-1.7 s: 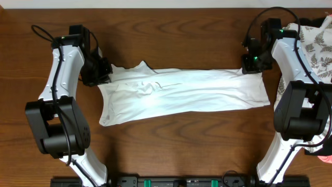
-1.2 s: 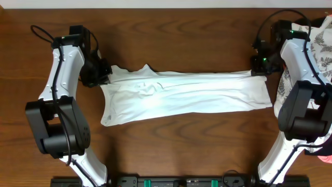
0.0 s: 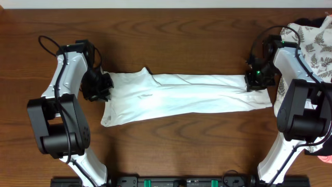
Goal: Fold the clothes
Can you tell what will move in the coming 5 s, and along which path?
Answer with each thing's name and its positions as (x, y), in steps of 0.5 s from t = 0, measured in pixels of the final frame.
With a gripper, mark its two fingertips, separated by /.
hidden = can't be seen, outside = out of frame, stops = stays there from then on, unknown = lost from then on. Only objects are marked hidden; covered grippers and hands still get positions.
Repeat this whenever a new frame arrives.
white shirt: (177, 95) (177, 95) (177, 95) (177, 95) (177, 94) (175, 91) (174, 88) (171, 84) stops
robot's left gripper: (108, 100)/(110, 99) (99, 82)/(107, 78) (97, 70)/(114, 63) (123, 72)/(128, 71) (127, 86)/(131, 84) (125, 99)/(130, 98) (122, 97)/(126, 96) (115, 85)/(120, 84) (115, 69)/(120, 68) (114, 67)/(126, 63) (111, 67)/(129, 63)
robot's right gripper: (248, 90)/(250, 90) (241, 74)/(257, 75) (236, 62)/(249, 61) (234, 71)/(234, 71) (231, 81)/(231, 81) (230, 86)/(230, 86) (229, 82)/(229, 82) (220, 65)/(222, 65) (212, 68)/(213, 68) (187, 68)/(188, 68) (184, 73)/(184, 73)

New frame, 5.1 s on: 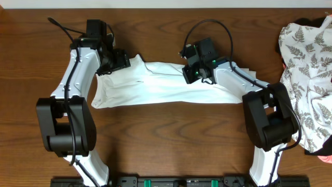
robot's right gripper: (184, 73)/(184, 73) (185, 85)/(185, 85) (185, 93)/(185, 93) (184, 75)/(194, 70) (200, 73)/(200, 73) (204, 79)/(204, 79) (206, 94)/(206, 94) (207, 91)/(207, 91) (235, 76)/(243, 77) (238, 72)/(246, 75) (238, 77)/(248, 80)

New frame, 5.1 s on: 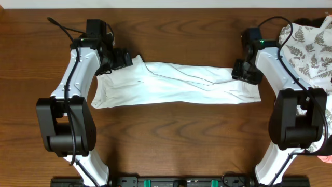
robot's right gripper: (238, 79)/(248, 82) (239, 79)/(251, 82) (234, 84)/(246, 87) (242, 90)/(242, 90) (247, 95)/(247, 95) (245, 97)/(246, 97) (247, 79)/(247, 79) (244, 90)/(244, 90) (242, 105)/(242, 105) (237, 102)/(237, 102) (237, 102)/(237, 102)

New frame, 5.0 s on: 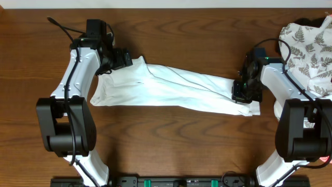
robot's left gripper: (109, 67)/(131, 61) (109, 65)/(131, 59) (109, 65)/(131, 59) (109, 65)/(131, 59) (109, 65)/(131, 59) (109, 65)/(131, 59) (109, 65)/(131, 59) (109, 65)/(131, 59) (109, 65)/(131, 59) (111, 64)/(132, 58) (131, 68)/(153, 65)
robot's right gripper: (237, 102)/(237, 102) (235, 103)/(235, 103) (230, 109)/(230, 109) (227, 116)/(227, 116) (237, 100)/(237, 100) (248, 100)/(248, 100) (246, 98)/(246, 98) (239, 110)/(239, 110) (238, 114)/(238, 114) (237, 112)/(237, 112) (237, 109)/(237, 109)

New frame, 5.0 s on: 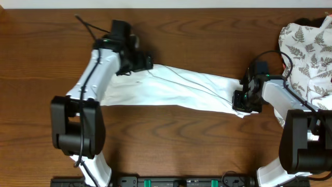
robot's left gripper: (131, 68)/(153, 65) (133, 67)/(152, 63) (139, 68)/(147, 65) (138, 75)/(149, 68) (137, 75)/(138, 74) (129, 79)/(131, 78) (127, 85)/(129, 85) (125, 95)/(127, 94) (117, 102)/(131, 97) (116, 79)/(134, 69) (110, 72)/(125, 62)

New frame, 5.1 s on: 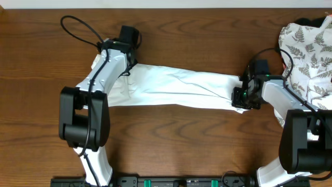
robot's left gripper: (111, 73)/(125, 62) (116, 70)/(125, 64) (116, 68)/(121, 64) (113, 75)/(113, 75) (106, 88)/(107, 88) (100, 93)/(104, 91) (87, 97)/(93, 92) (103, 76)/(104, 75) (118, 86)/(118, 86) (119, 102)/(120, 102) (108, 96)/(109, 95)

